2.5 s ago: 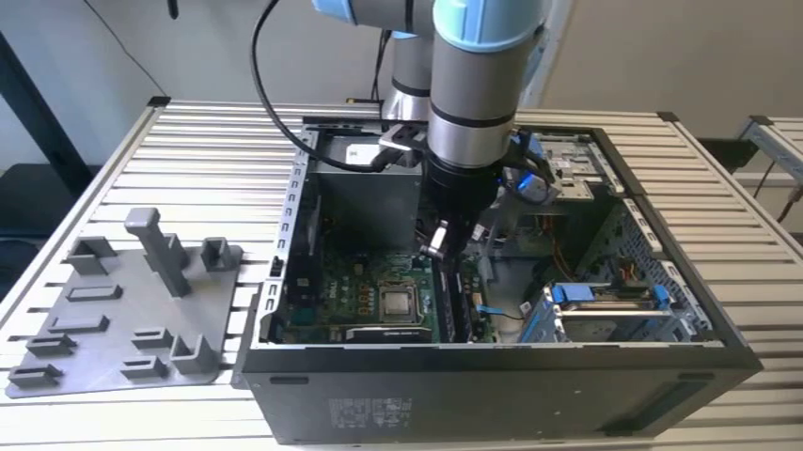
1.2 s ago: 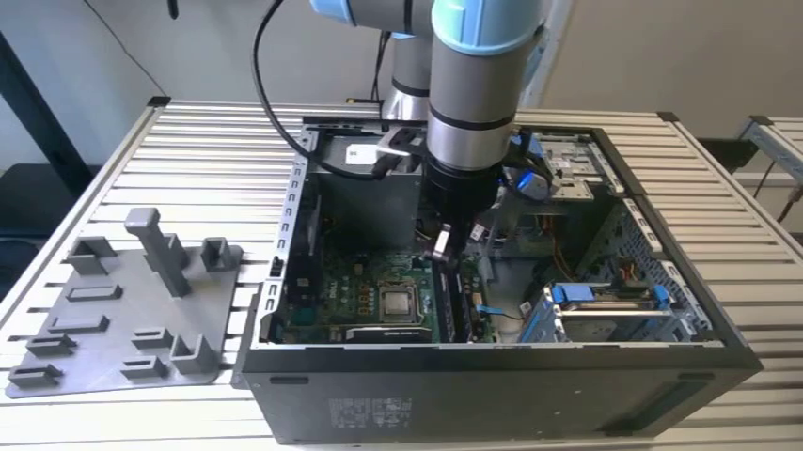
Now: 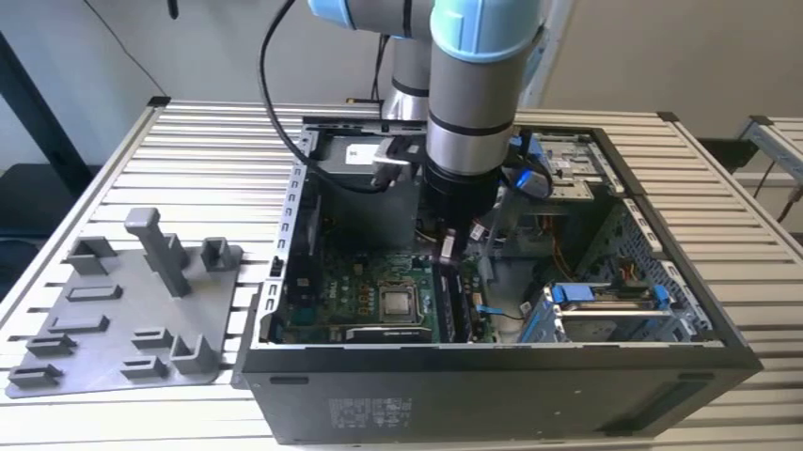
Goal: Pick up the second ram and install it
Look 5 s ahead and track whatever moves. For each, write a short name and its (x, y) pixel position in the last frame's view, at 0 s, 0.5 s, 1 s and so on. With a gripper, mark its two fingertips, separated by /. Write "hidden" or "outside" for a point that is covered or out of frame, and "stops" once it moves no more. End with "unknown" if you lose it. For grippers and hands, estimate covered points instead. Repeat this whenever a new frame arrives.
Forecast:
gripper: (450, 272)/(450, 272) (450, 272)/(450, 272) (450, 272)/(450, 272) (449, 272)/(449, 272) (447, 272)/(447, 273) (448, 277)/(448, 277) (450, 283)/(450, 284) (450, 287)/(450, 287) (449, 291)/(449, 291) (450, 285)/(450, 286) (452, 275)/(453, 275)

